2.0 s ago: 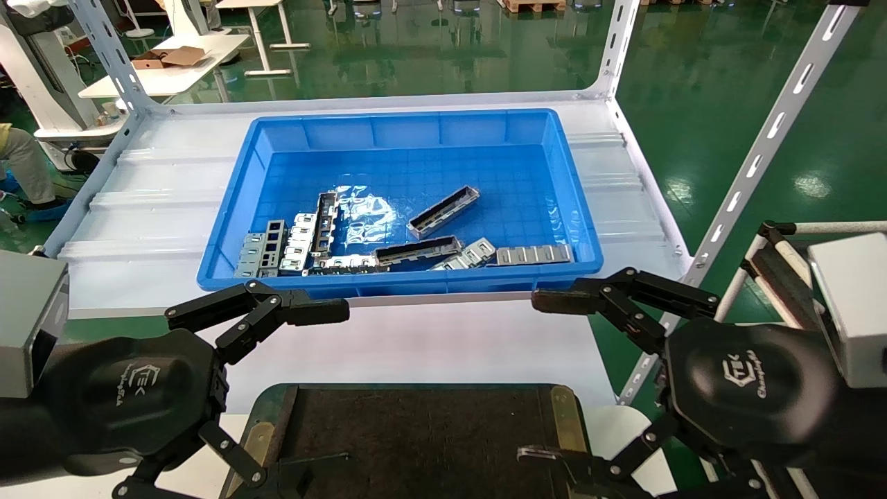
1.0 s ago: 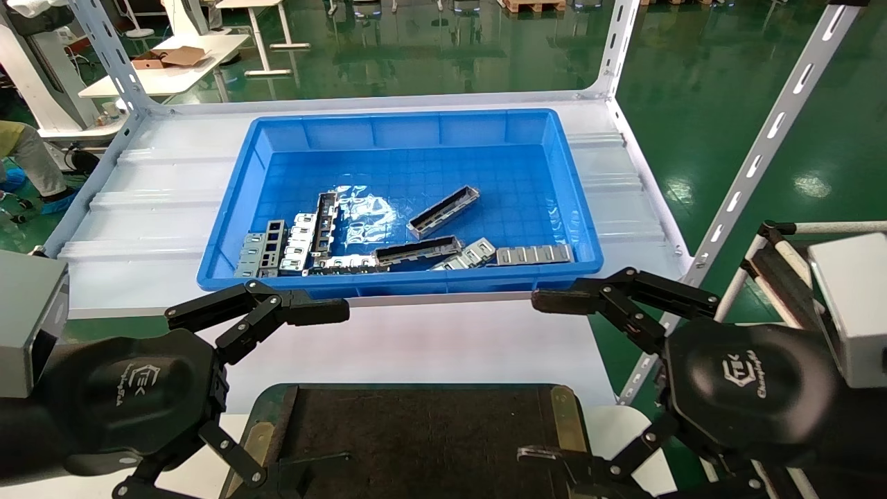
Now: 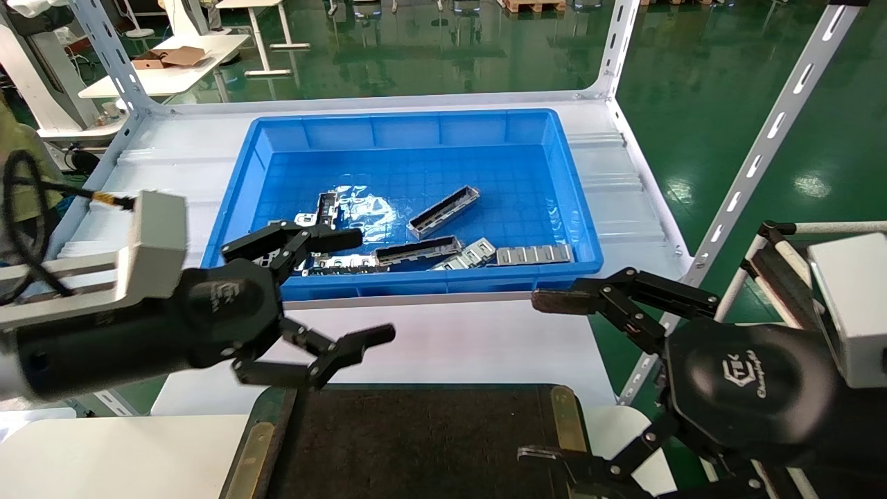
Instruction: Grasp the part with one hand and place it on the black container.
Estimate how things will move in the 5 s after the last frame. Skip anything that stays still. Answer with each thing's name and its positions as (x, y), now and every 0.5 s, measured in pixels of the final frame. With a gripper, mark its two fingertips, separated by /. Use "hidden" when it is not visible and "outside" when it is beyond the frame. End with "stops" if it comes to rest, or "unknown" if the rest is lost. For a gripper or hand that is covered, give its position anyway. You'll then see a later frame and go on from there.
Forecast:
long metal connector cage: (443, 211) (443, 211) (443, 211) (443, 211) (443, 211) (443, 211) (436, 207) (442, 189) (457, 167) (478, 207) (494, 314)
robot's left gripper: (379, 327)/(356, 248) (422, 249)/(390, 194) (448, 223)/(414, 181) (445, 222)/(410, 186) (438, 225)/(403, 191) (435, 224)/(405, 198) (428, 221)/(411, 207) (432, 201)/(423, 193) (440, 176)/(431, 167) (449, 210)/(441, 199) (458, 329)/(451, 314)
robot's right gripper: (532, 457)/(532, 298) (532, 457)/(532, 298) (532, 457)/(532, 298) (532, 457)/(532, 298) (531, 456)/(531, 299) (520, 438)/(522, 309) (505, 402)/(507, 335) (501, 375)/(502, 358) stops

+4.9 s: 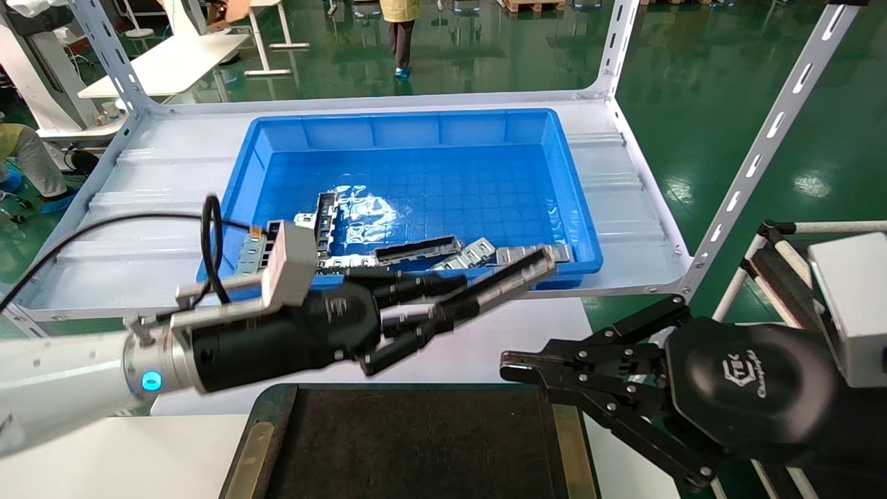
long metal connector cage: (496, 287) (484, 421) (455, 432) (448, 416) (453, 411) (457, 418) (456, 423) (455, 427) (463, 430) stops
robot's left gripper: (457, 300)/(450, 286) (453, 427)/(444, 413) (443, 445)/(433, 438) (447, 424)/(435, 422) (451, 417)/(440, 417) (454, 427)/(443, 427) (455, 435)/(444, 436) (455, 443)/(443, 444) (463, 438)/(443, 440) (465, 421)/(430, 420) (466, 416)/(423, 404)
robot's right gripper: (501, 370)/(501, 363) (501, 370)/(501, 363) (501, 370)/(501, 363) (501, 370)/(501, 363) (501, 370)/(501, 363) (501, 370)/(501, 363) (501, 370)/(501, 363) (501, 370)/(501, 362) (502, 386)/(503, 348) (512, 421)/(514, 321) (527, 450)/(528, 302)

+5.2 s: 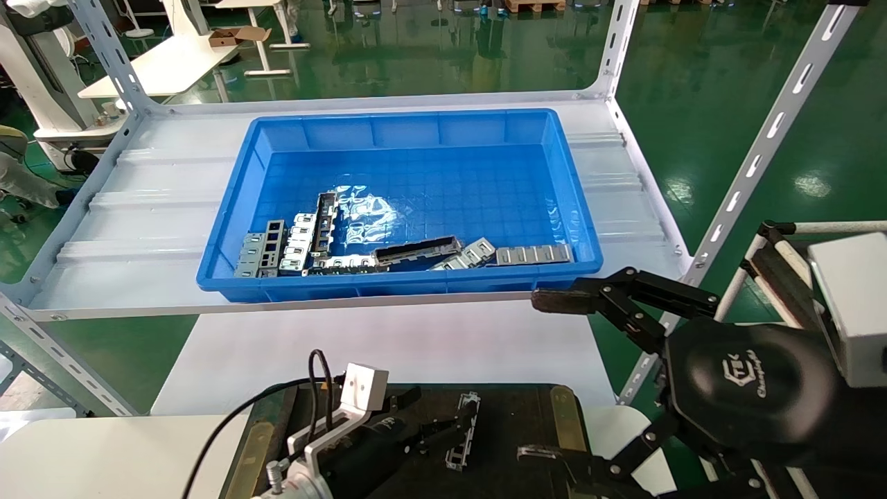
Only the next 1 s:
robot's left gripper: (462, 418)/(418, 400) (435, 431)/(394, 397) (403, 447)/(368, 398)

